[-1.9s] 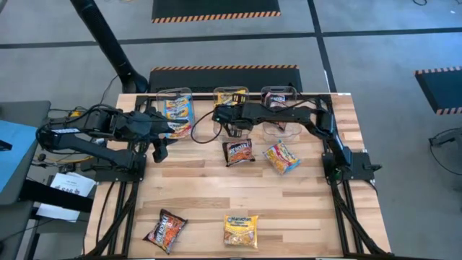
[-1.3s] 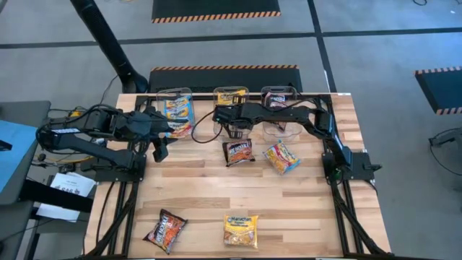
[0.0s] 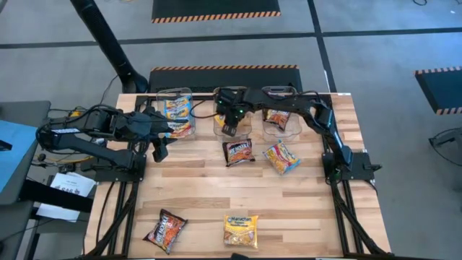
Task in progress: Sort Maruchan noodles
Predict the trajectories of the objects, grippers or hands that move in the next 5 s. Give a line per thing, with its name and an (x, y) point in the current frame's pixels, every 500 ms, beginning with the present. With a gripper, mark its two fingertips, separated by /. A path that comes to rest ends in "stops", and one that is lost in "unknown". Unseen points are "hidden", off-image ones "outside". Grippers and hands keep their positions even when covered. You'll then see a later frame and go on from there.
robot's left gripper: (175, 131)/(177, 139) (175, 131)/(177, 139) (175, 131)/(177, 139) (175, 131)/(177, 139) (175, 131)/(177, 139) (174, 131)/(176, 139) (174, 131)/(176, 139) (175, 138)/(176, 146) (174, 147)/(175, 154) (168, 161)/(170, 168) (166, 183)/(168, 190)
robot's right gripper: (228, 124)/(229, 119) (231, 131)/(233, 127) (229, 130)/(231, 126) (230, 134)/(232, 130) (230, 129)/(232, 126) (233, 127)/(236, 123) (239, 129)/(241, 124) (247, 144)/(249, 139) (265, 167)/(266, 161) (272, 186)/(272, 179) (272, 186)/(272, 179)

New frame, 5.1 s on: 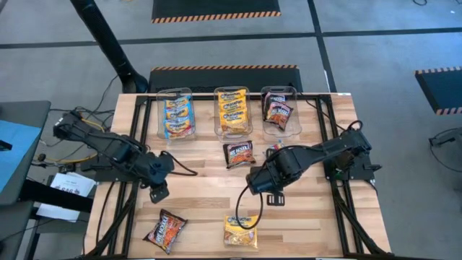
black Fire Noodle packet: (166, 231) (166, 231) (166, 231) (166, 231) (166, 231) (166, 231) (167, 231) (168, 230) (178, 208) (189, 193) (200, 181)
robot's left gripper: (164, 184)/(167, 191) (153, 181)/(157, 187) (154, 182)/(160, 187) (160, 201)/(166, 207) (162, 219)/(168, 225) (162, 230)/(168, 237) (163, 229)/(169, 236) (167, 230)/(167, 230) (176, 212)/(176, 212) (183, 192)/(183, 192) (189, 179)/(189, 179)
robot's right gripper: (271, 184)/(271, 177) (270, 183)/(270, 176) (269, 179)/(268, 172) (268, 179)/(268, 172) (268, 179)/(268, 172) (266, 180)/(266, 173) (265, 180)/(265, 173) (264, 180)/(265, 173) (262, 178)/(263, 171) (257, 186)/(258, 180) (236, 189)/(239, 179)

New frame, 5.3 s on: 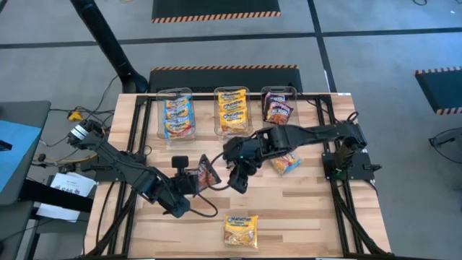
black Fire Noodle packet: (206, 174) (211, 174) (215, 173) (218, 173) (219, 176) (223, 180) (225, 181) (240, 169) (258, 155) (274, 135) (280, 121)
robot's left gripper: (198, 179)/(198, 179) (210, 178)/(210, 178) (215, 175)/(215, 175) (219, 170)/(219, 170) (220, 173)/(220, 173) (222, 180)/(222, 180) (222, 179)/(222, 182) (221, 177)/(220, 184) (211, 176)/(212, 183) stops
robot's right gripper: (228, 185)/(232, 175) (224, 180)/(229, 172) (223, 175)/(228, 168) (225, 174)/(229, 169) (230, 176)/(230, 176) (234, 179)/(234, 179) (235, 180)/(235, 180) (242, 179)/(242, 179) (258, 162)/(258, 162) (276, 142)/(276, 142) (288, 117)/(288, 117)

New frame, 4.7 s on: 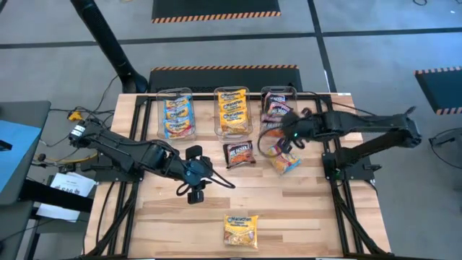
black Fire Noodle packet: (280, 126) (279, 117) (277, 120) stops
robot's left gripper: (212, 174)/(212, 182) (212, 174)/(212, 182) (212, 174)/(212, 182) (211, 174)/(211, 181) (210, 174)/(210, 181) (211, 174)/(211, 181) (211, 172)/(211, 180) (211, 172)/(211, 179) (210, 172)/(210, 180) (207, 173)/(207, 180) (200, 170)/(200, 178)
robot's right gripper: (282, 129)/(282, 129) (289, 116)/(289, 115) (282, 120)/(282, 119) (282, 122)/(286, 117) (279, 127)/(284, 121) (278, 134)/(282, 131) (276, 131)/(280, 129) (274, 123)/(277, 121) (276, 125)/(279, 122) (277, 127)/(280, 124) (283, 141)/(286, 136)

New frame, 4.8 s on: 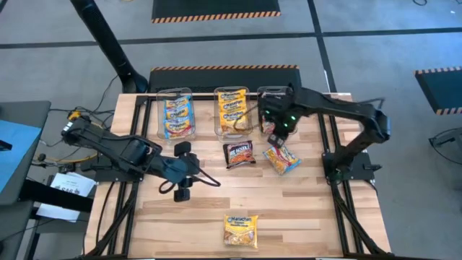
blue Maruchan noodle packet: (282, 157) (282, 157) (282, 157) (282, 157) (281, 158) (280, 160) (278, 163) (263, 172) (247, 181) (238, 175) (235, 159)
robot's left gripper: (202, 172)/(202, 180) (194, 166)/(194, 173) (188, 162)/(188, 170) (188, 163)/(188, 170) (188, 163)/(188, 170) (187, 164)/(188, 171) (187, 164)/(187, 171) (182, 160)/(183, 167) (181, 149)/(186, 157) (198, 141)/(203, 146) (206, 140)/(212, 143)
robot's right gripper: (279, 137)/(282, 132) (289, 149)/(292, 145) (290, 161)/(296, 154) (283, 162)/(292, 155) (278, 162)/(286, 155) (278, 163)/(281, 161) (280, 167)/(280, 167) (273, 180)/(273, 180) (254, 189)/(254, 189) (240, 175)/(240, 175) (236, 159)/(236, 159)

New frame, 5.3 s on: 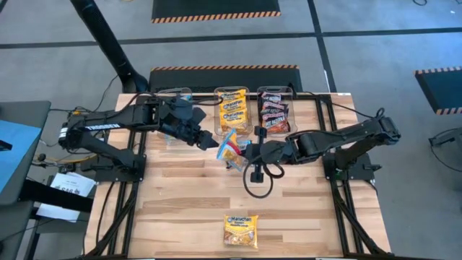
blue Maruchan noodle packet: (232, 150) (235, 152) (237, 154) (241, 157) (241, 157) (242, 155) (237, 152) (213, 133) (188, 119) (179, 119) (175, 121)
robot's left gripper: (214, 142)/(219, 144) (227, 145)/(232, 147) (233, 149)/(238, 152) (234, 160)/(238, 163) (235, 163)/(236, 164) (236, 161)/(236, 161) (228, 157)/(228, 157) (205, 141)/(205, 141) (177, 125)/(177, 125) (171, 127)/(171, 127) (165, 122)/(165, 122)
robot's right gripper: (238, 154)/(238, 154) (241, 154)/(241, 154) (242, 156)/(242, 155) (243, 156)/(243, 155) (244, 154)/(244, 154) (246, 155)/(246, 154) (246, 158)/(247, 149) (247, 161)/(249, 150) (247, 167)/(248, 155) stops

